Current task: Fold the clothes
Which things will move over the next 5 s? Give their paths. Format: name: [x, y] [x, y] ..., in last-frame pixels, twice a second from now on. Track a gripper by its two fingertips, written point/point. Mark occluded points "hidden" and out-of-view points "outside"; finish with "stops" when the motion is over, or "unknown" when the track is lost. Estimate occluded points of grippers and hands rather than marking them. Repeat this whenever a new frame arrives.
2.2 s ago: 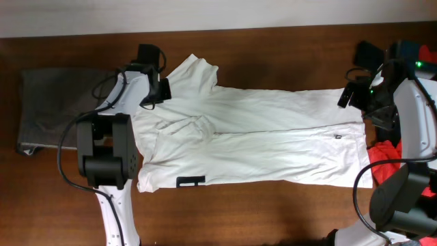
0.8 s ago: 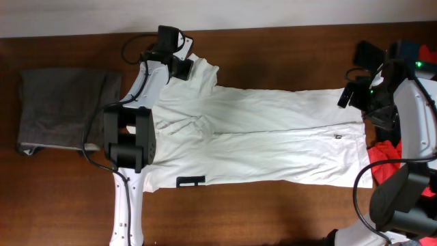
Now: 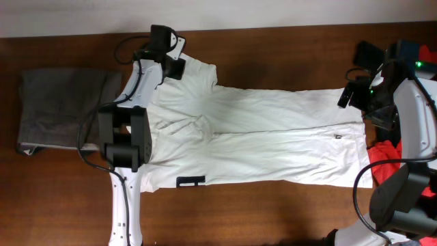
robot's left gripper: [170, 66]/[181, 69] [172, 65]/[178, 67] stops
robot's right gripper: [340, 106]/[372, 121] [340, 106]/[372, 121] [340, 106]/[372, 121] [340, 106]/[372, 121] [344, 94]/[372, 107] [341, 91]/[365, 99] [338, 93]/[360, 99] [342, 94]/[356, 97] [340, 89]/[361, 95] [345, 91]/[358, 95] [351, 92]/[351, 92]

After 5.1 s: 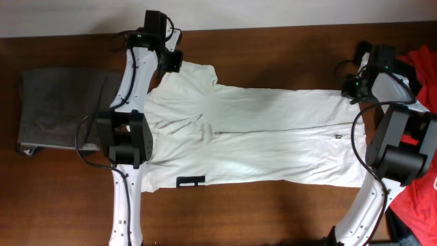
white t-shirt: [246, 131] [245, 132] [245, 134] [243, 137] [246, 154] [247, 156] [248, 158] stops
robot's left gripper: [175, 64]/[175, 64] [165, 62]/[165, 62] [163, 71]/[163, 71] [160, 72]/[160, 72] [158, 132]/[158, 132] [155, 159]/[155, 159] [145, 159]/[145, 159] [149, 182]/[149, 182] [141, 185]/[154, 184] [154, 142]/[159, 142] [175, 148]/[175, 148]
robot's right gripper: [351, 93]/[351, 93] [353, 94]/[353, 94] [358, 103]/[358, 103] [357, 117]/[357, 117] [364, 138]/[364, 138] [362, 157]/[362, 157] [362, 168]/[363, 168] [363, 170]/[363, 170] [352, 167]/[379, 180] [370, 144]/[370, 144] [353, 151]/[354, 152]

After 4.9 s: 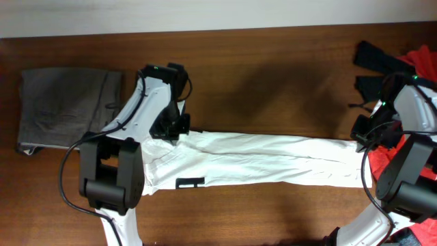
white t-shirt: [249, 159] [249, 159] [247, 156] [244, 150] [242, 146] [242, 147] [243, 144] stops
robot's left gripper: [175, 145]/[175, 145] [172, 149]/[172, 149] [173, 140]/[173, 140] [171, 130]/[171, 130] [170, 118]/[170, 118] [163, 94]/[163, 94] [162, 108]/[162, 108] [162, 109]/[162, 109] stops
robot's right gripper: [355, 151]/[355, 151] [345, 147]/[345, 147] [328, 144]/[329, 144] [329, 136]/[329, 136] [328, 126]/[332, 127] [344, 138]/[344, 138] [336, 142]/[336, 142] [333, 132]/[338, 134] [357, 127]/[367, 132] [350, 133]/[363, 140] [352, 137]/[361, 142]

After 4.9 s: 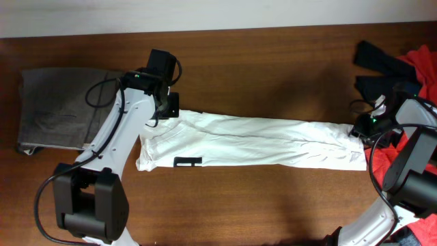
white t-shirt: [245, 141] [245, 141] [253, 137] [239, 137] [229, 137] [222, 137] [218, 138] stops
robot's left gripper: [161, 111]/[162, 111] [162, 114]/[162, 114] [153, 110]/[157, 109] [148, 111]/[153, 110] [147, 115]/[153, 114] stops
robot's right gripper: [350, 135]/[363, 143] [354, 138]/[355, 139] [366, 114]/[366, 114] [319, 110]/[319, 110] [277, 108]/[277, 109] [251, 110]/[251, 110] [236, 116]/[236, 116] [228, 117]/[229, 117] [209, 125]/[226, 125] [235, 120]/[247, 122] [221, 123]/[232, 120]

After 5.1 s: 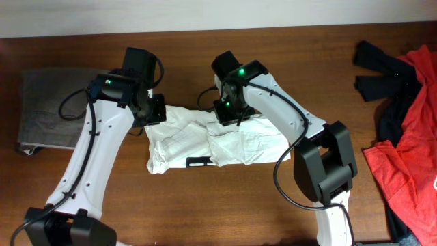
robot's left gripper: [146, 117]/[153, 116] [146, 117]/[153, 116] [146, 117]/[153, 116] [146, 117]/[153, 116] [127, 116]/[134, 114] stops
robot's right gripper: [223, 122]/[231, 120] [237, 126]/[237, 126] [230, 144]/[230, 144] [219, 151]/[221, 151] [206, 138]/[220, 135] [204, 127]/[219, 123] [204, 131]/[218, 127] [206, 134]/[219, 131] [212, 133]/[215, 133] [212, 126]/[212, 126] [202, 121]/[216, 118]

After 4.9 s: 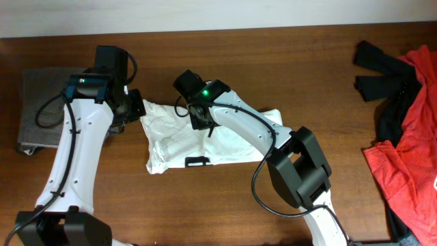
white t-shirt: [213, 137] [213, 137] [213, 137] [213, 137] [221, 136] [263, 134] [287, 129] [264, 130] [260, 130] [257, 130] [254, 130]
robot's left gripper: [125, 116]/[132, 114] [125, 116]/[132, 114] [123, 117]/[134, 114] [124, 116]/[136, 113] [124, 116]/[136, 112] [124, 116]/[136, 112] [124, 115]/[136, 112] [124, 115]/[136, 112] [124, 115]/[136, 112] [141, 102]/[146, 101] [215, 102]/[215, 102]
robot's right gripper: [206, 120]/[213, 119] [224, 115]/[242, 112] [273, 106]/[288, 107] [274, 127]/[286, 130] [277, 136]/[277, 136] [331, 127]/[331, 127] [342, 104]/[343, 105] [275, 100]/[276, 100] [239, 115]/[240, 115] [236, 115]/[251, 114] [275, 96]/[275, 96]

